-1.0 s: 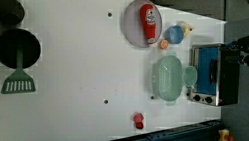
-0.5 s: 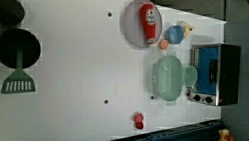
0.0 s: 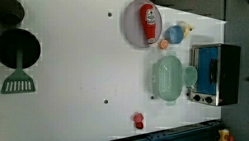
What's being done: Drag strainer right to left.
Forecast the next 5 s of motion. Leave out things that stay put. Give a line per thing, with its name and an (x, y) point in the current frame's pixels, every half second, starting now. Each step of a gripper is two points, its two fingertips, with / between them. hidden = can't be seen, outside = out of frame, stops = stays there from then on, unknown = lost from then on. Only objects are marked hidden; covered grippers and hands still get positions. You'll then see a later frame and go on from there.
green oval strainer: (167, 78) (167, 78) (167, 78) (167, 78) (161, 78) (150, 78) (136, 78) (128, 78) (121, 79) (112, 80) (99, 82)
black robot gripper: outside outside (162, 72)/(166, 89) (159, 70)/(159, 88) (153, 69)/(154, 87) (140, 71)/(141, 89) (124, 69)/(125, 89) (116, 69)/(117, 89) (108, 70)/(109, 91) (97, 70)/(98, 92) (81, 74)/(84, 96)

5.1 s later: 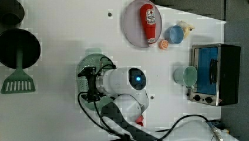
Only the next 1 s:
black robot gripper: (77, 75)/(81, 97) (81, 80)/(88, 100) (143, 48)/(151, 69)

